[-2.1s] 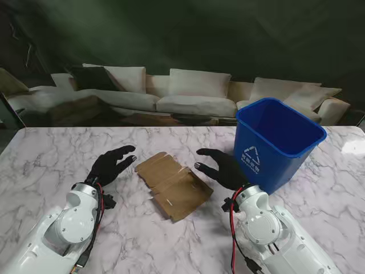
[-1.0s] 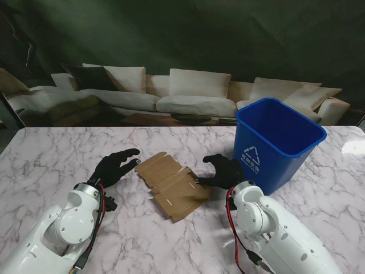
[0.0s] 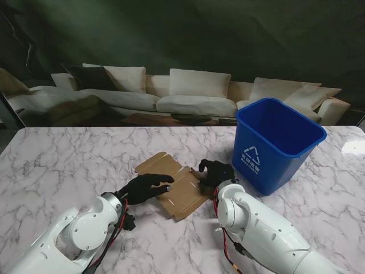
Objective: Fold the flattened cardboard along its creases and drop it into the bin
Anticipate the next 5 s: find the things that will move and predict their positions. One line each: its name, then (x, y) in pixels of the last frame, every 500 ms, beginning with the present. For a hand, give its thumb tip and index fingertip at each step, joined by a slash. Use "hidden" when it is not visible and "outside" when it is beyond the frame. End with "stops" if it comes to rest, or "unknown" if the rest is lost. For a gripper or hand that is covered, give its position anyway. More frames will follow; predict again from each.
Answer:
brown flattened cardboard: (174, 186) (172, 190) (171, 191) (170, 193) stops
left hand: (171, 188)/(173, 180) (176, 212)/(179, 207) (168, 217)/(169, 212) (161, 214)/(163, 207) (155, 212)/(159, 203) (156, 213)/(159, 204) (157, 213)/(160, 204) stops
right hand: (198, 183)/(201, 171) (199, 184)/(201, 174) (196, 189)/(199, 181) (189, 200)/(195, 191) (183, 205)/(192, 195) (185, 184)/(194, 171) (186, 171)/(195, 158) (182, 169)/(192, 158) (175, 166)/(185, 157) (173, 164)/(183, 156) (173, 161)/(183, 153)

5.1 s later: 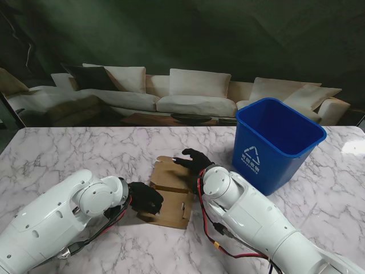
brown flattened cardboard: (169, 194) (169, 192) (169, 191) (169, 192) (170, 193) (172, 193) (171, 195) (169, 200) (169, 204) (169, 202) (169, 201)
left hand: (159, 214)/(162, 205) (159, 214)/(162, 205) (159, 214)/(162, 205) (159, 214)/(162, 205) (158, 213)/(161, 205) (156, 212)/(159, 206) (156, 210)/(159, 204) (156, 209)/(159, 203) (155, 207)/(157, 201) (158, 205)/(161, 199) (163, 214)/(166, 208)
right hand: (173, 160)/(182, 152) (172, 161)/(182, 151) (173, 162)/(182, 150) (177, 166)/(182, 154) (181, 168)/(186, 156) (185, 169)/(188, 156) (183, 172)/(186, 161) (180, 185)/(182, 176) (178, 200)/(180, 189) (176, 206)/(180, 196) (174, 207)/(182, 199)

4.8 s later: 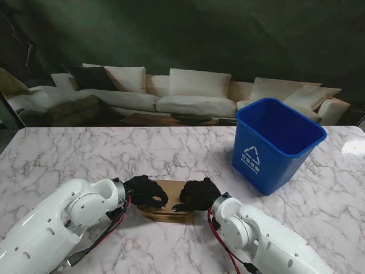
brown flattened cardboard: (169, 201) (171, 200) (173, 199) (173, 199) (174, 199) (179, 204) (181, 207) (182, 208) (182, 201) (184, 182) (196, 132)
left hand: (164, 208)/(167, 201) (160, 224)/(163, 218) (160, 223)/(164, 217) (161, 223)/(165, 217) (161, 223)/(165, 217) (163, 222)/(166, 217) (163, 221)/(167, 216) (163, 221)/(167, 216) (158, 218)/(161, 213) (149, 207)/(151, 200) (143, 183)/(144, 175)
right hand: (173, 209)/(181, 200) (176, 204)/(184, 197) (178, 186)/(185, 178) (173, 174)/(177, 166) (169, 175)/(174, 171) (169, 174)/(175, 170) (169, 188)/(179, 178) (180, 199)/(181, 179) (182, 191)/(185, 173) (185, 174)/(187, 157) (198, 127)/(201, 107)

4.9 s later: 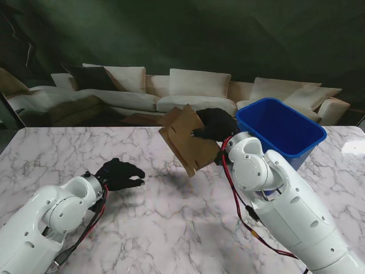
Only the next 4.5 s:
brown flattened cardboard: (190, 139) (238, 87) (277, 86) (277, 112) (273, 121) (279, 138) hidden (278, 141) stops
left hand: (144, 183)/(144, 175) (140, 180)/(140, 171) (140, 180)/(140, 170) (140, 181)/(140, 171) (141, 181)/(141, 172) (142, 180)/(142, 170) (150, 173)/(151, 162) (154, 169)/(154, 155) stops
right hand: (192, 133)/(195, 114) (241, 85)/(245, 62) (280, 85)/(287, 62) (279, 110)/(281, 91) (282, 118)/(284, 101) (276, 108)/(284, 83) (218, 112)/(218, 86) (183, 147)/(183, 128) (192, 164)/(194, 149) (195, 164)/(196, 149)

